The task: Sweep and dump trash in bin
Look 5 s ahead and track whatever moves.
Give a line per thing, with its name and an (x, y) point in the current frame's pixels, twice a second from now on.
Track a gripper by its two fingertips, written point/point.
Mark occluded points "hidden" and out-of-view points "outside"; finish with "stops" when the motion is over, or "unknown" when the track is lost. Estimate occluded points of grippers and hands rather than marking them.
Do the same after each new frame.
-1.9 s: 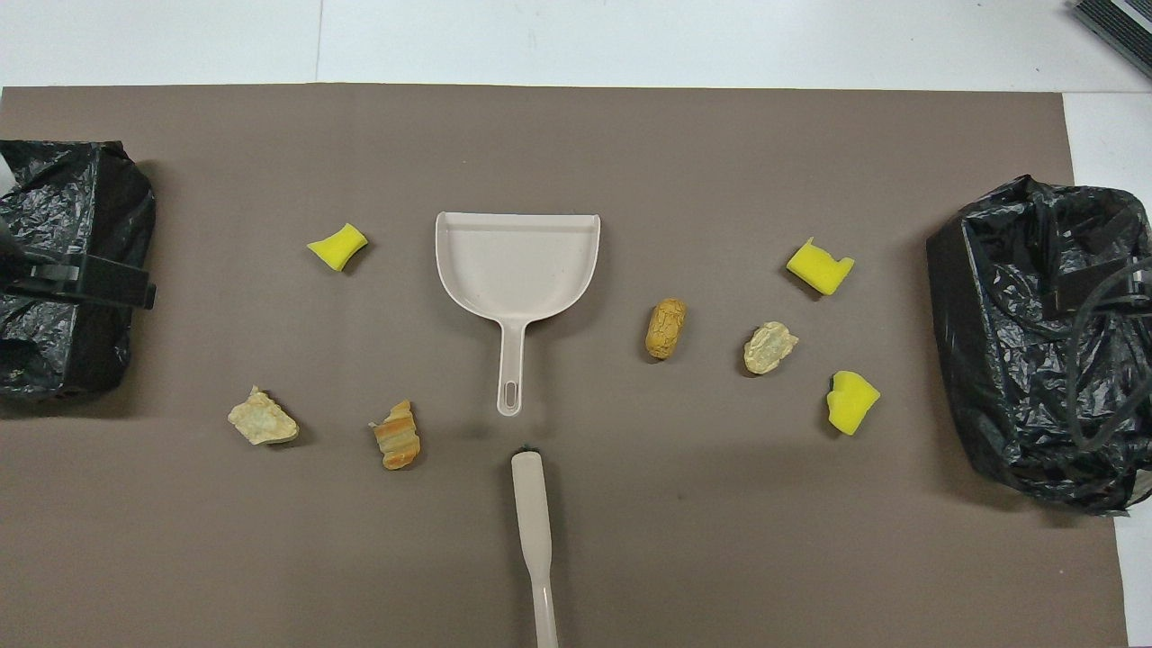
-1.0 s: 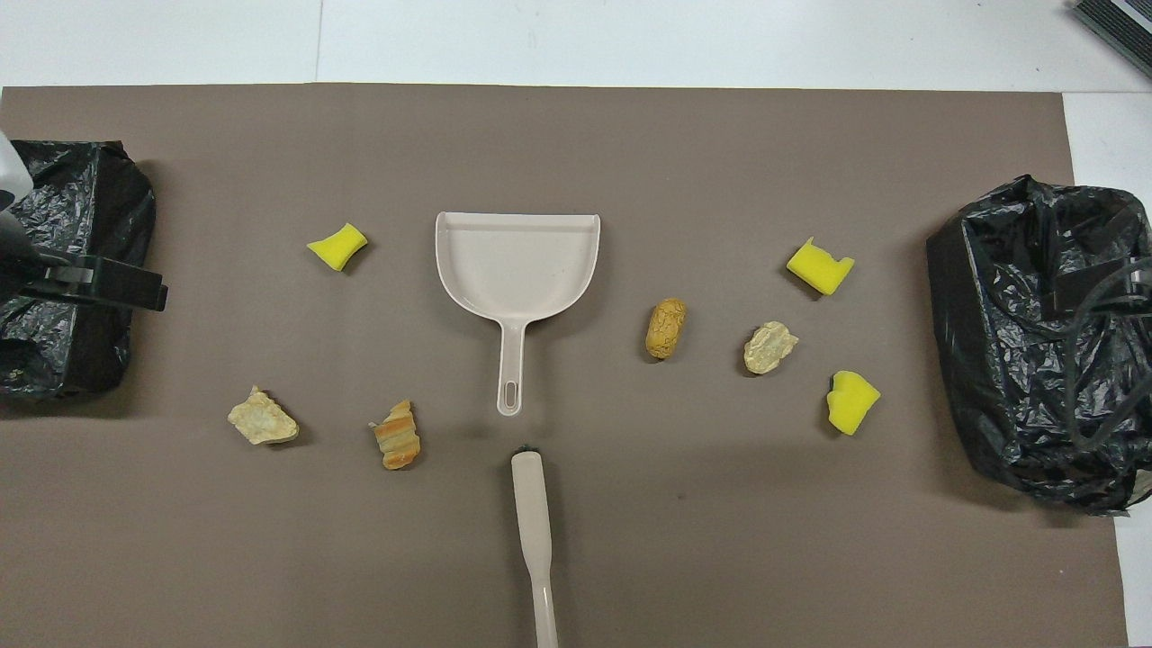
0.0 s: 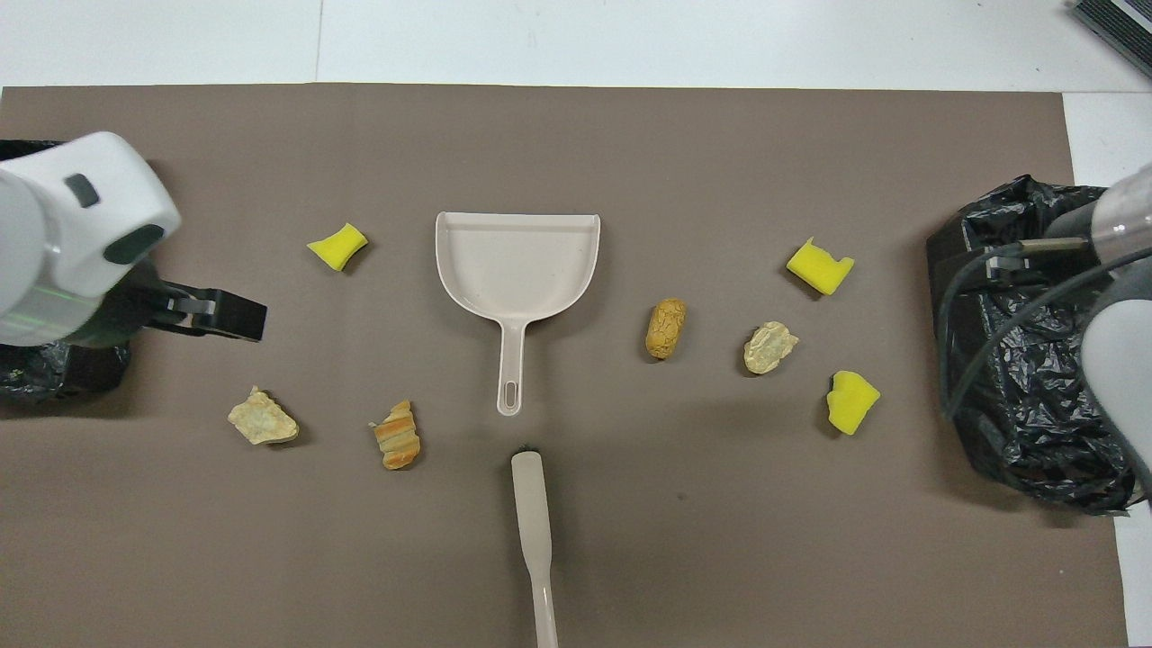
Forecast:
beige dustpan: (517, 284) (517, 284) (517, 284) (517, 284) (517, 284) (522, 277) (531, 266) (580, 226) (639, 218) (648, 255) (654, 292)
beige hand brush: (535, 554) (535, 554) (535, 554) (535, 554) (535, 554) (513, 554) (480, 554) (366, 531) (207, 492) (205, 468) (250, 441)
robot's left gripper: (368, 404)/(275, 390) (498, 518)/(415, 508) (558, 590)/(485, 583) (577, 621)/(506, 614) (575, 629)/(508, 622) (555, 630)/(528, 627) (512, 628)/(491, 623) (370, 614)/(345, 616) (238, 553)/(212, 564) (237, 520)/(215, 533) (309, 475)/(288, 484)
robot's right gripper: (929, 273)/(848, 269) (786, 269)/(715, 260) (678, 294)/(606, 284) (599, 319)/(530, 312) (548, 341)/(479, 335) (540, 357)/(483, 355) (531, 362)/(508, 361) (597, 312)/(572, 311) (703, 290)/(680, 299) (747, 287)/(734, 308) (764, 298)/(761, 322)

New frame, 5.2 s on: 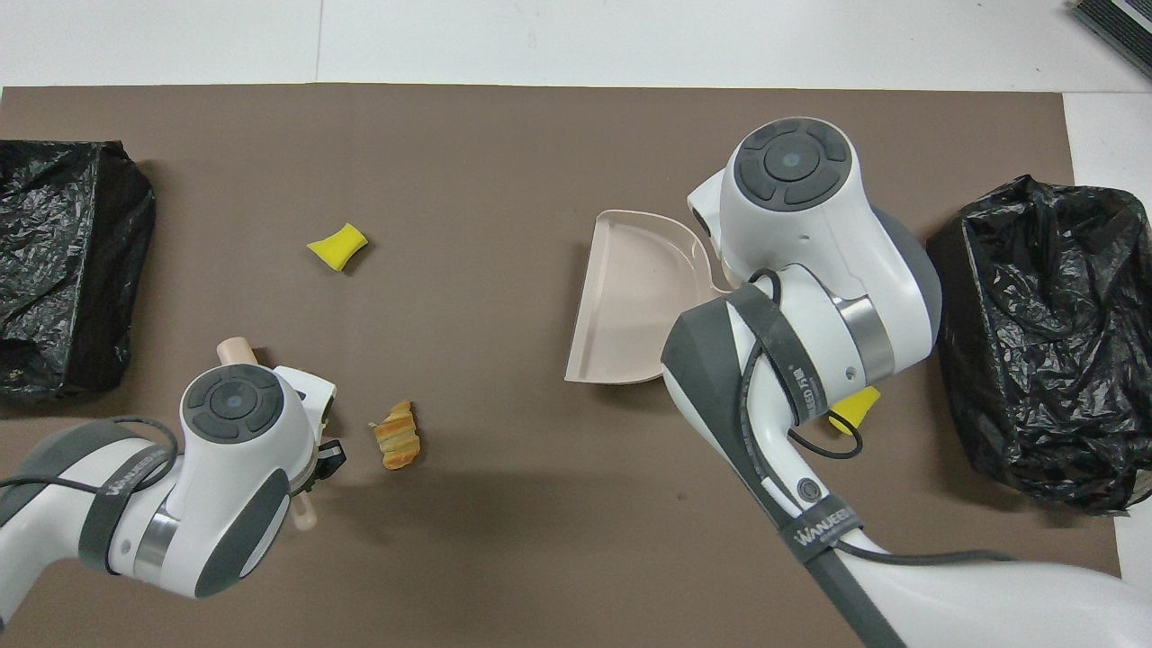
beige dustpan: (657, 304) (660, 350) (647, 385) (627, 392) (607, 385) (592, 384) (587, 385) (587, 385) (591, 387) (598, 392) (599, 392)
beige hand brush: (266, 432) (312, 374) (367, 424) (392, 430) (363, 371) (311, 270) (275, 231) (292, 292) (355, 371) (329, 422) (362, 469)
yellow sponge piece: (337, 247) (337, 247) (337, 247) (337, 247) (337, 247) (337, 247) (337, 247) (351, 280) (402, 350) (382, 381) (387, 392)
pale bread chunk: hidden hidden (400, 360) (416, 362) (425, 364) (425, 364) (425, 364) (425, 364) (448, 376) (455, 381) (457, 381)
striped croissant piece: (396, 436) (396, 436) hidden (436, 441) stops
robot's left gripper: (327, 447)/(306, 455) (345, 448)/(324, 456) (392, 493)/(371, 500) (429, 492)/(407, 497) (368, 451)/(345, 451) (295, 329)/(275, 320) (239, 290)/(222, 279) (264, 371)/(249, 359) (316, 443)/(299, 432) (323, 487)/(301, 484) (379, 535)/(357, 538)
robot's right gripper: (764, 312)/(762, 337) (756, 347)/(759, 371) (743, 354)/(747, 378) (725, 361)/(729, 385) (703, 359)/(704, 383) (685, 369)/(685, 392) (686, 369)/(685, 393) (686, 369)/(686, 393) (689, 368)/(689, 391) (698, 366)/(700, 389) (699, 366)/(701, 389)

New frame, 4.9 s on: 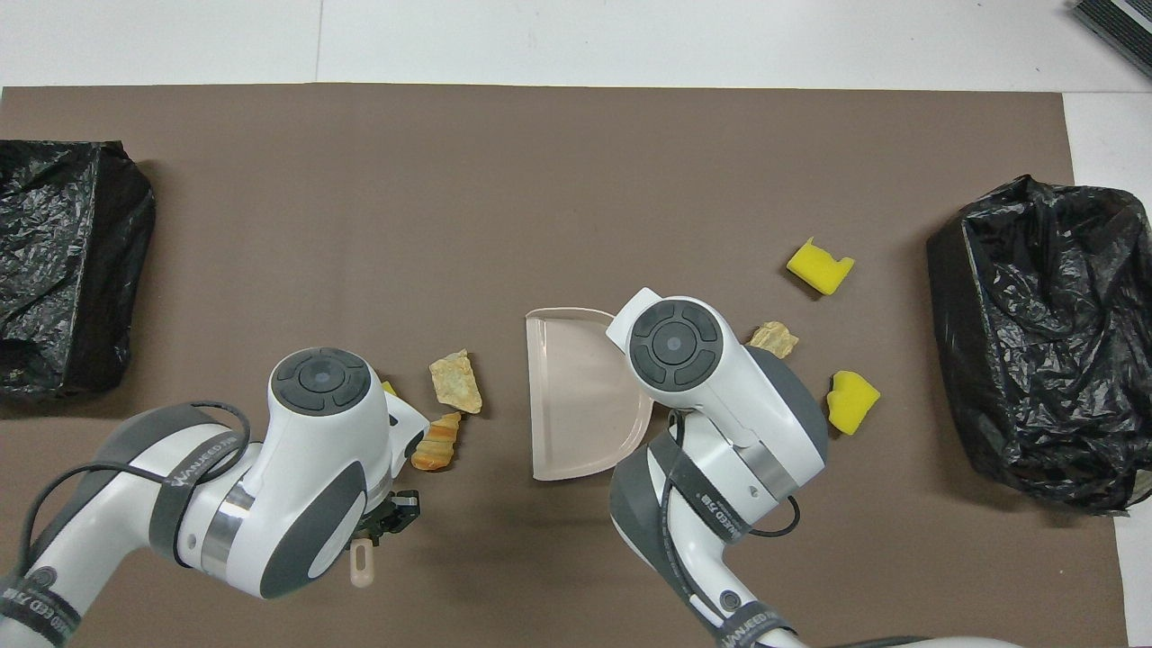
beige dustpan: (599, 392) (599, 392) (599, 392) (599, 392) (604, 389) (611, 384) (621, 374) (643, 367) (716, 342) (781, 324) (976, 327)
beige hand brush: (356, 472) (409, 449) (485, 438) (539, 451) (553, 463) (488, 406) (465, 385) (495, 424) (550, 561) (568, 584) (572, 580)
yellow sponge piece: (382, 392) (433, 387) (510, 371) (572, 376) (578, 383) (576, 378) (585, 369) (606, 364) (682, 340) (747, 323) (936, 326)
pale bread chunk: (455, 382) (469, 378) (523, 347) (541, 325) (545, 326) (547, 319) (555, 309) (571, 300) (646, 270) (711, 249) (898, 250)
striped croissant piece: (436, 441) (458, 441) (530, 429) (596, 430) (606, 429) (610, 425) (620, 417) (642, 413) (719, 394) (783, 378) (972, 380)
robot's left gripper: (372, 533)/(349, 537) (435, 508)/(414, 513) (508, 498)/(488, 501) (585, 520)/(564, 520) (578, 541)/(556, 542) (505, 479)/(484, 480) (476, 456)/(455, 454) (518, 532)/(497, 530) (559, 645)/(537, 644) outside outside
robot's right gripper: (699, 366)/(701, 389) (699, 366)/(701, 389) (699, 366)/(701, 389) (703, 366)/(705, 389) (704, 365)/(706, 388) (706, 352)/(709, 375) (720, 339)/(724, 362) (770, 332)/(775, 357) (840, 306)/(845, 332) (951, 284)/(956, 310) (1107, 290)/(1113, 317)

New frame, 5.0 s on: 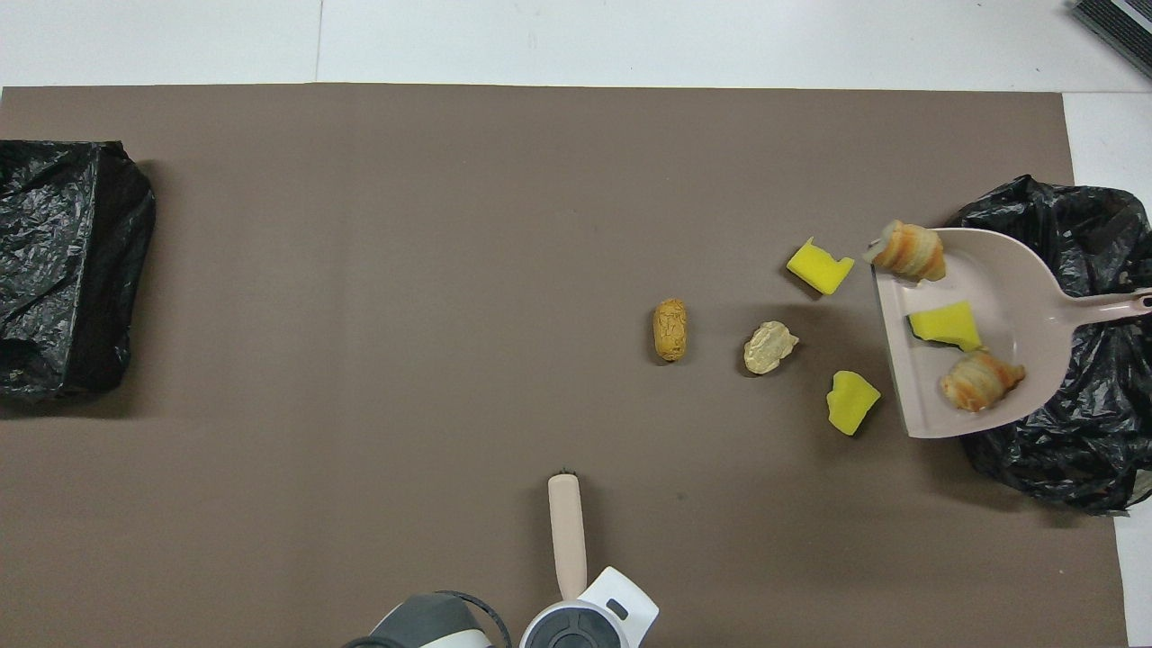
beige dustpan: (985, 328) (1063, 323) (1124, 312) (1148, 318) (1144, 306) (1015, 267) (847, 229) (732, 230) (653, 246) (603, 257) (570, 263)
yellow sponge piece: (945, 326) (1025, 321) (1065, 309) (1032, 313) (1025, 312) (1026, 311) hidden (1026, 311) stops
pale bread chunk: (907, 250) (986, 246) (1011, 254) (998, 273) (994, 279) hidden hidden (994, 279) stops
striped croissant piece: (981, 380) (1063, 377) (1101, 361) (1051, 368) (1037, 371) (1037, 371) hidden (1037, 371) stops
robot's left gripper: outside outside (600, 643)/(563, 646) (572, 524)/(497, 529) (401, 361)/(318, 360) (181, 284)/(81, 275) (127, 279)/(23, 267) (127, 287)/(23, 275) stops
robot's right gripper: (1114, 291)/(1120, 317) outside outside outside outside outside (966, 279)/(949, 301) (797, 318)/(774, 331) (666, 352)/(641, 356) (599, 344)/(576, 345) (576, 349)/(553, 349)

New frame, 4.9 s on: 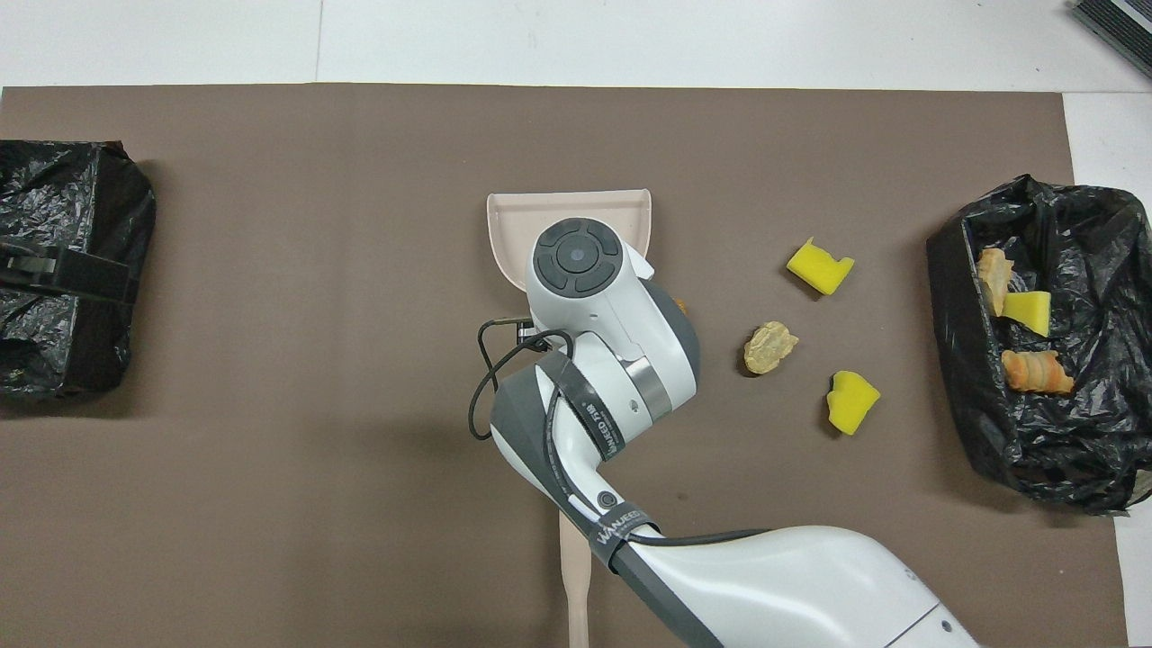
beige dustpan: (571, 263) (562, 268) (562, 268) (562, 268) (562, 268) (562, 268) (562, 268) (559, 265) (551, 256) (524, 256) (518, 295)
beige hand brush: (576, 572) (576, 572) (576, 572) (576, 572) (576, 572) (576, 572) (576, 572) (594, 567) (652, 550) (738, 516) (858, 465)
robot's left gripper: (124, 289)/(19, 276) (125, 289)/(20, 276) (136, 276)/(31, 262) (315, 248)/(226, 231) (482, 273)/(403, 259) (582, 316)/(512, 310) (596, 336)/(533, 331) (589, 330)/(540, 327) (553, 322)/(531, 319) (477, 328)/(457, 315) (454, 347)/(443, 327)
robot's right gripper: (576, 349)/(553, 349) (597, 359)/(532, 360) (600, 473)/(527, 477) (603, 589)/(532, 585) (601, 636)/(531, 630) (605, 646)/(537, 628) (596, 642)/(546, 632) (593, 617)/(574, 614) (673, 609)/(652, 607) (778, 558)/(756, 557) (891, 497)/(869, 495)

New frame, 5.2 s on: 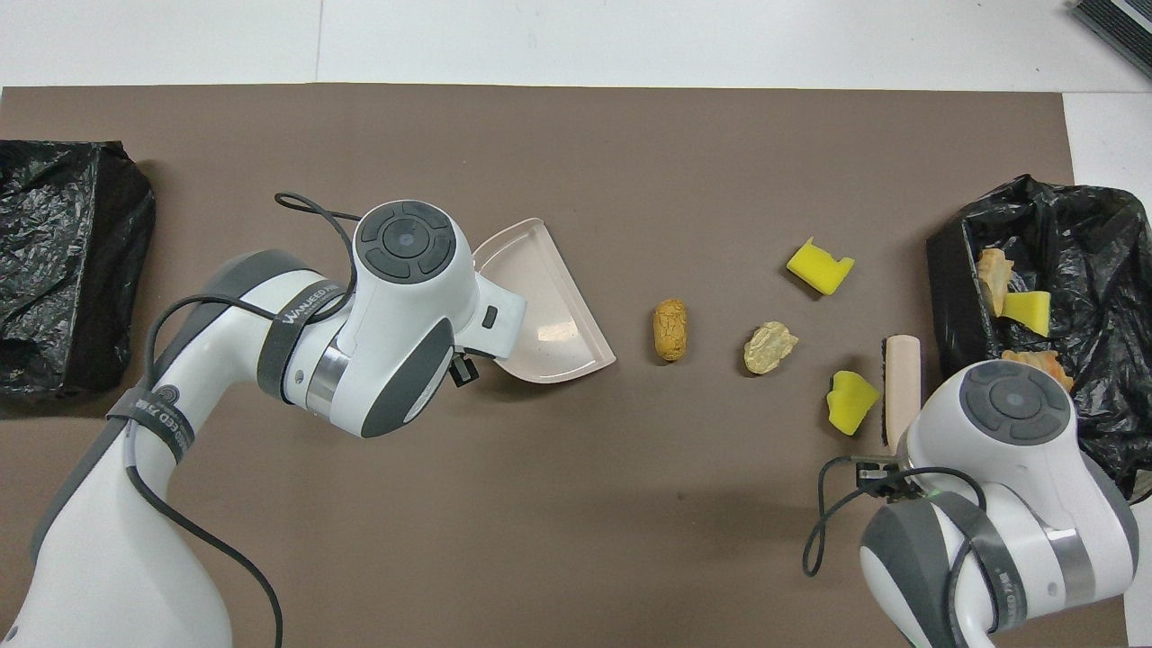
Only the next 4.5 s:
beige dustpan: (520, 313) (534, 326) (545, 333) (548, 334) (553, 337) (555, 336) (554, 325) (561, 311) (579, 308) (574, 316)
beige hand brush: (902, 446) (889, 457) (808, 412) (721, 382) (690, 372) (726, 360) (810, 330) (862, 308) (810, 320) (735, 337)
small brown bread roll: (670, 329) (670, 329) (670, 329) (630, 334) (580, 359) (555, 373) (555, 362) (565, 350) (585, 349) (579, 359)
pale oval bread piece: (770, 347) (770, 347) (743, 339) (669, 338) (623, 355) (607, 365) (603, 352) (610, 334) (628, 330) (620, 340)
yellow sponge piece: (851, 401) (855, 400) (780, 353) (689, 327) (612, 317) (576, 313) (573, 303) (575, 289) (589, 286) (584, 295)
yellow sponge piece: (819, 268) (819, 268) (819, 268) (819, 268) hidden hidden (819, 268) (806, 270) (758, 275) (683, 280)
robot's left gripper: (454, 354)/(443, 333) (468, 366)/(459, 345) (479, 370)/(471, 349) (480, 370)/(473, 349) (481, 363)/(477, 341) (482, 361)/(478, 338) (477, 349)/(470, 328) (507, 351)/(498, 330) (509, 349)/(499, 329) (494, 358)/(486, 338)
robot's right gripper: (913, 495)/(891, 493) (895, 500)/(874, 498) (808, 455)/(789, 451) (720, 409)/(702, 406) (668, 419)/(650, 423) (751, 404)/(731, 407) (878, 354)/(857, 356) (901, 336)/(881, 340) (815, 354)/(796, 356) (730, 378)/(713, 380)

